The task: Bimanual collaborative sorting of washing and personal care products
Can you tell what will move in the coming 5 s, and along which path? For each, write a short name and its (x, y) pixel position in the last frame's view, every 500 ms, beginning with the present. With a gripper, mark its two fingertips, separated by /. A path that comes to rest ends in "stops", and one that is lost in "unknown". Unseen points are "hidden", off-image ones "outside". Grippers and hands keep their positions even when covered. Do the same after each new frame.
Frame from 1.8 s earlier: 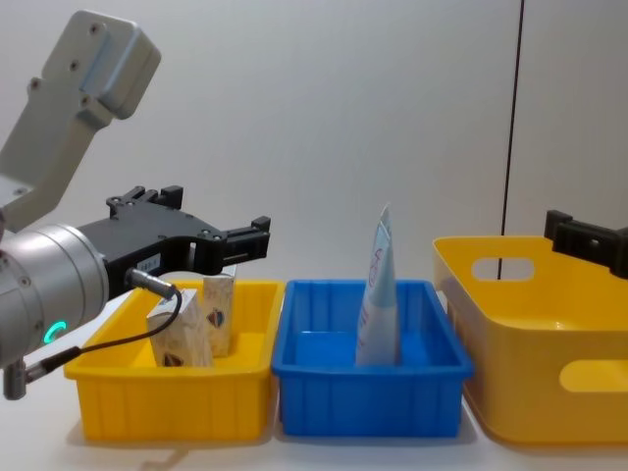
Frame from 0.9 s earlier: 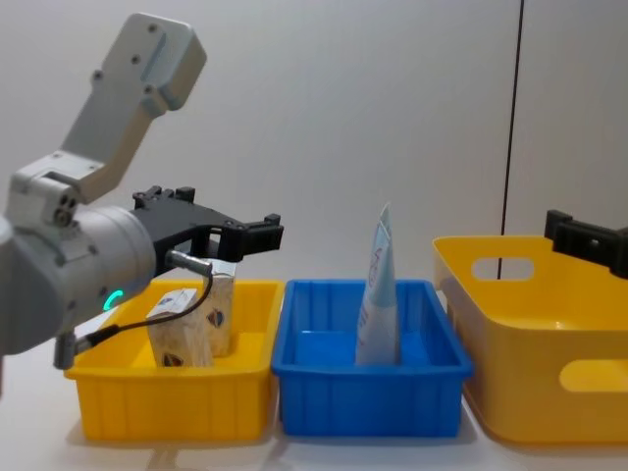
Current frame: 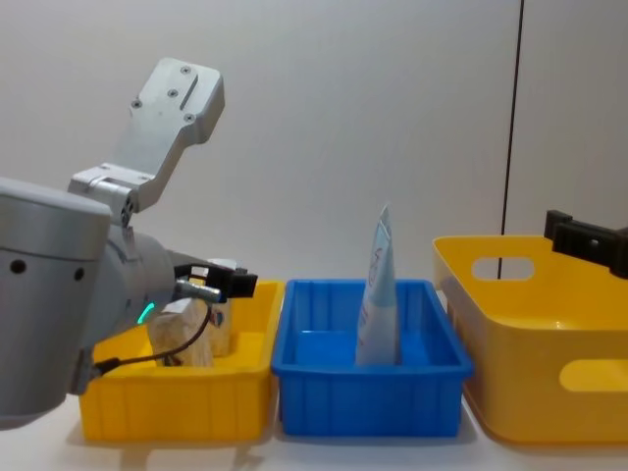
white leaf-patterned soap box: (181, 342) (181, 342) (181, 342) (181, 342) (181, 342) (181, 342) (181, 342) (181, 342) (183, 341) (179, 324) (176, 272)
left gripper: (249, 284)/(160, 263) (242, 290)/(150, 271) (230, 299)/(138, 283) (219, 318)/(126, 305) (219, 326)/(124, 317) (222, 322)/(127, 319) (226, 317)/(131, 319) (221, 317)/(134, 322) (208, 320)/(157, 322) (198, 306)/(162, 305) (196, 254)/(161, 249)

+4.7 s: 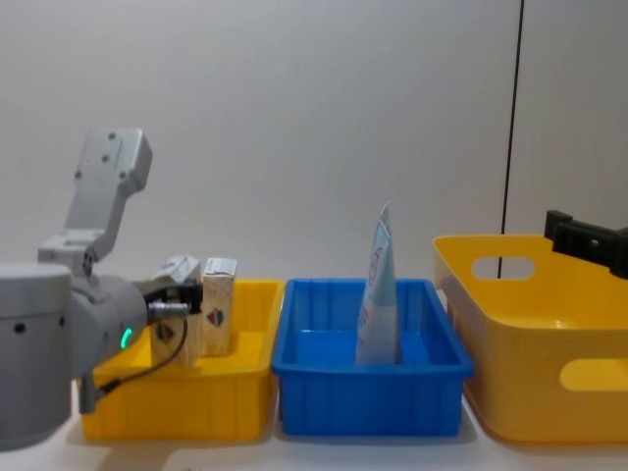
white leaf-patterned soap box: (176, 313) (177, 244) (202, 190) (237, 153) (275, 133) (316, 134) (352, 170) (360, 219) (342, 229) (329, 235) (326, 235)
left gripper: (195, 295)/(160, 293) (196, 226)/(162, 219) (217, 169)/(183, 159) (248, 127)/(212, 115) (279, 102)/(243, 89) (313, 99)/(281, 82) (343, 131)/(316, 109) (345, 176)/(325, 148) (324, 187)/(308, 159) (309, 195)/(296, 165) (307, 195)/(294, 166)
right gripper: (552, 226)/(626, 213) (552, 226)/(626, 213) (552, 226)/(626, 213) (552, 226)/(626, 213) (552, 226)/(626, 213) (552, 226)/(626, 213) (552, 226)/(626, 213) (551, 224)/(626, 211) (547, 215)/(626, 202) (539, 197)/(619, 184) (529, 168)/(593, 151)

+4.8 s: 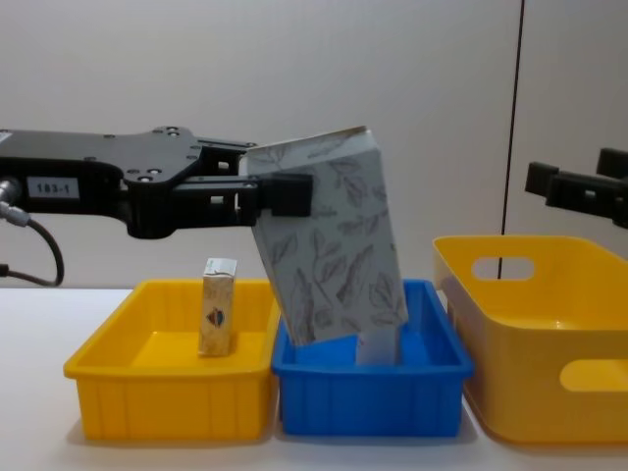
right gripper: (532, 179)/(604, 163) (525, 152)/(576, 132) (520, 156)/(543, 132) (514, 168)/(508, 138) (497, 205)/(470, 165) (472, 230)/(438, 183) (440, 249)/(408, 195) (407, 268)/(378, 206) (380, 270)/(360, 212) (352, 272)/(342, 217) (328, 272)/(326, 224)

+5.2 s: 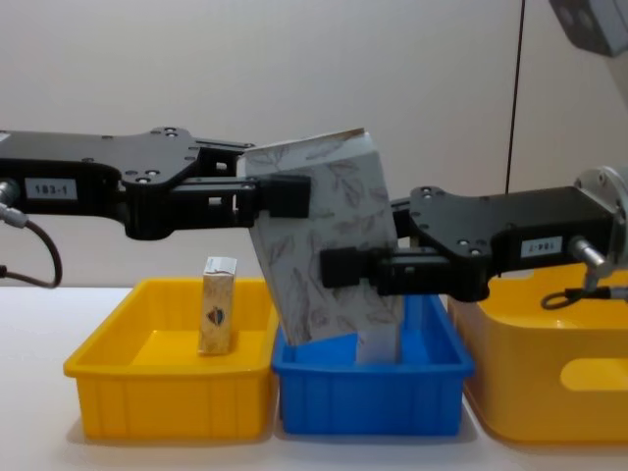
white leaf-patterned soap box: (323, 236) (322, 233) (357, 208) (434, 184) (488, 170) (521, 170) (550, 178) (580, 185) (588, 189) stops
left gripper: (305, 197)/(292, 167) (309, 206)/(296, 163) (306, 214)/(295, 159) stops
right gripper: (326, 268)/(324, 228) (323, 265)/(322, 225) (359, 241)/(359, 203) (431, 217)/(428, 183) (482, 199)/(486, 171) (513, 195)/(524, 172) (541, 199)/(559, 181) (568, 202)/(594, 190) (575, 205)/(604, 195) (577, 208)/(609, 199) (571, 205)/(606, 197)

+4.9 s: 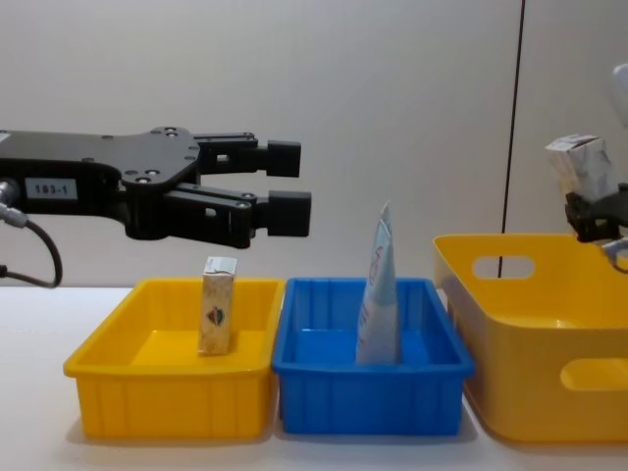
white leaf-patterned soap box: (586, 189) (587, 192) (571, 205) (557, 216) (542, 226) (528, 248) (509, 308) (496, 314) stops
right gripper: (571, 204)/(606, 196) (569, 208)/(606, 201) (551, 220)/(588, 213) (537, 230)/(573, 222) (524, 240)/(558, 231) (509, 250)/(550, 239) (494, 248)/(568, 233) (479, 228)/(573, 215) (468, 209)/(564, 194) (466, 201)/(554, 181) (476, 212)/(568, 190)

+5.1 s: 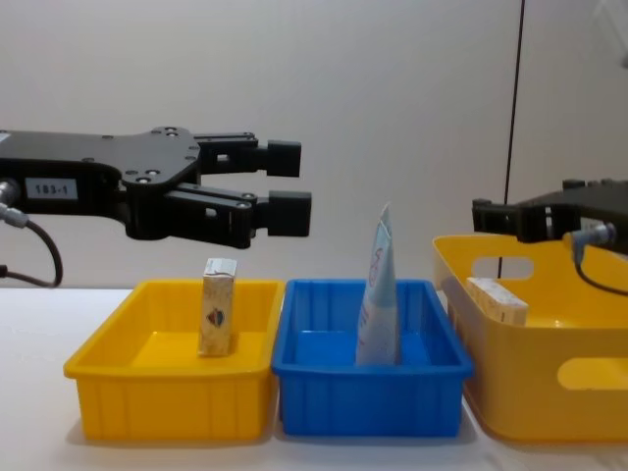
light blue and white tube with pink lettering: (378, 314) (378, 314) (378, 314) (378, 314) (378, 314) (378, 314) (382, 315) (394, 316) (395, 295) (394, 221) (447, 171)
right gripper: (479, 215)/(572, 193) (444, 233)/(538, 212) (413, 247)/(504, 225) (384, 260)/(470, 235) (354, 273)/(437, 246) (357, 271)/(420, 249) (364, 271)/(406, 254) (380, 274)/(395, 265) (380, 249)/(395, 241) (389, 163)/(406, 158) (444, 113)/(462, 108)

